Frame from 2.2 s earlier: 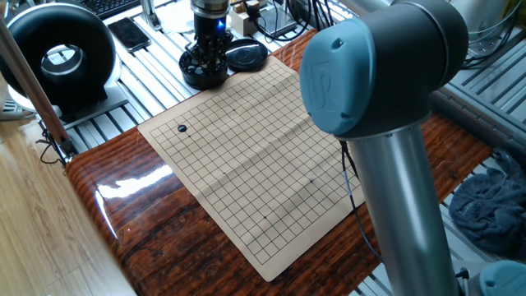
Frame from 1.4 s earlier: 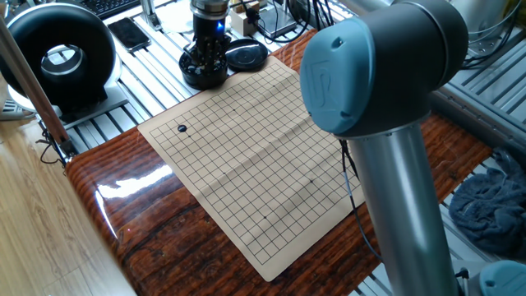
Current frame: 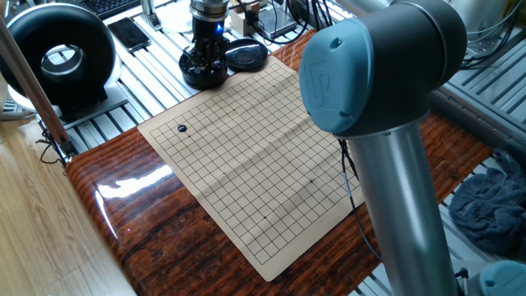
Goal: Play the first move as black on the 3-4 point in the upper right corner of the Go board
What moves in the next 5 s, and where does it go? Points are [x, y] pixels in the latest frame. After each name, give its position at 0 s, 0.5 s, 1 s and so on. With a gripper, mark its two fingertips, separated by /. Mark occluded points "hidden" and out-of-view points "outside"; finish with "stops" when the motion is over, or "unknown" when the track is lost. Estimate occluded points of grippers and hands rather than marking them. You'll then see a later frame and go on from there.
black Go stone: hidden hidden [209, 68] [207, 69] [203, 74] [198, 78] [194, 82] [194, 85] [200, 85] [205, 83] [204, 84]
gripper: [203, 76]/[205, 75] [205, 70]/[207, 69] [206, 66]/[207, 65] [205, 67]/[206, 67] [202, 73]/[202, 73] [196, 76]/[197, 76] [190, 81]/[191, 81] [191, 84]/[192, 84] [200, 83]/[201, 83] [206, 79]/[206, 79] [205, 79]/[205, 79]

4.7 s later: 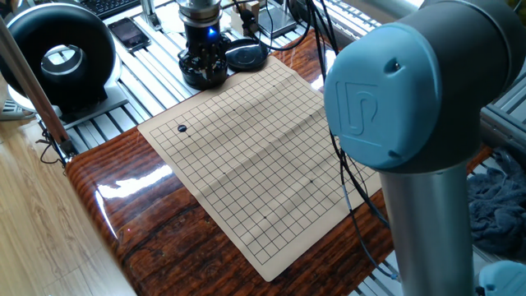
black Go stone: [207, 82] [202, 86] [195, 92] [188, 100] [180, 109] [175, 117] [171, 124] [167, 127] [167, 128] [170, 131] [172, 135]
gripper: [207, 78]/[207, 78] [202, 81]/[202, 81] [191, 90]/[192, 90] [184, 100]/[184, 100] [176, 108]/[176, 108] [171, 115]/[172, 115] [169, 123]/[169, 123] [164, 124]/[165, 124] [167, 127]/[168, 127] [171, 133]/[171, 133] [171, 134]/[172, 134]

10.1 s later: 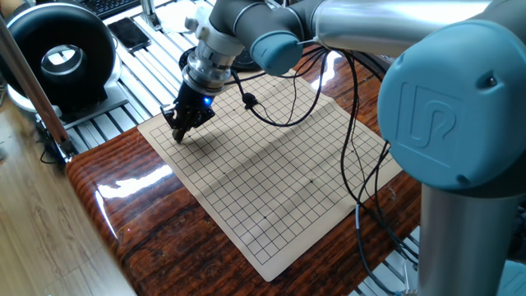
gripper: [175, 137]/[178, 137] [173, 138]/[178, 138] [170, 138]/[179, 137] [173, 137]/[183, 136] [176, 136]/[186, 135] [176, 137]/[186, 135] [175, 136]/[187, 135] [173, 134]/[186, 131] [183, 135]/[191, 133] [197, 131]/[199, 130] [210, 111]/[211, 111]

